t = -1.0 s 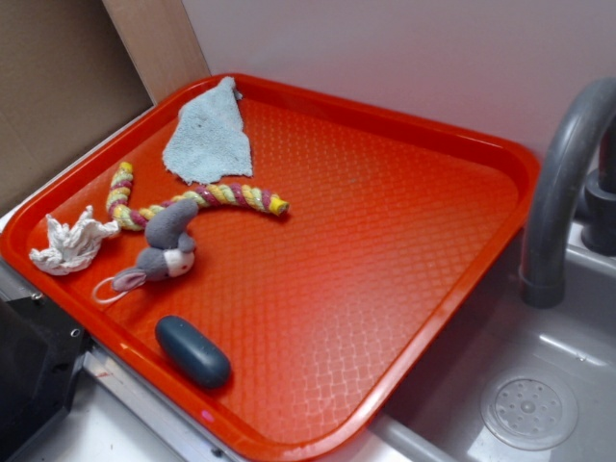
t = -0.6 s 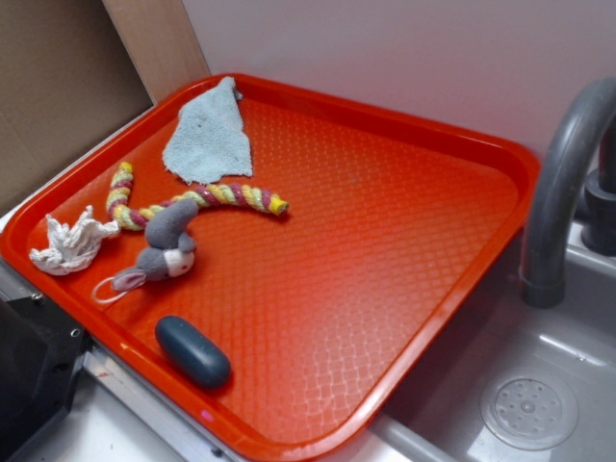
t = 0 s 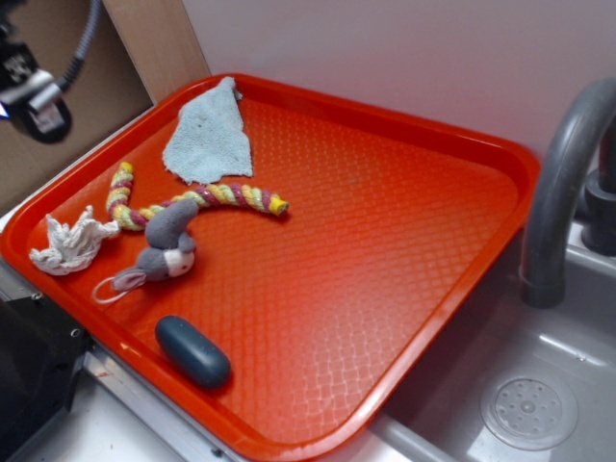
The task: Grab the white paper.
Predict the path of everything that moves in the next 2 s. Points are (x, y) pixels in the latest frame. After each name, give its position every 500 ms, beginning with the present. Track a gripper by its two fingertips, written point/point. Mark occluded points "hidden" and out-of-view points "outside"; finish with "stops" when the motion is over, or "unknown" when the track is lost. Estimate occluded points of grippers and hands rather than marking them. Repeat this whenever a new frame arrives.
robot's right gripper: (21, 109)/(62, 125) (57, 167)/(89, 193) (68, 210)/(105, 246) (85, 217)/(120, 257) (91, 220)/(115, 249)

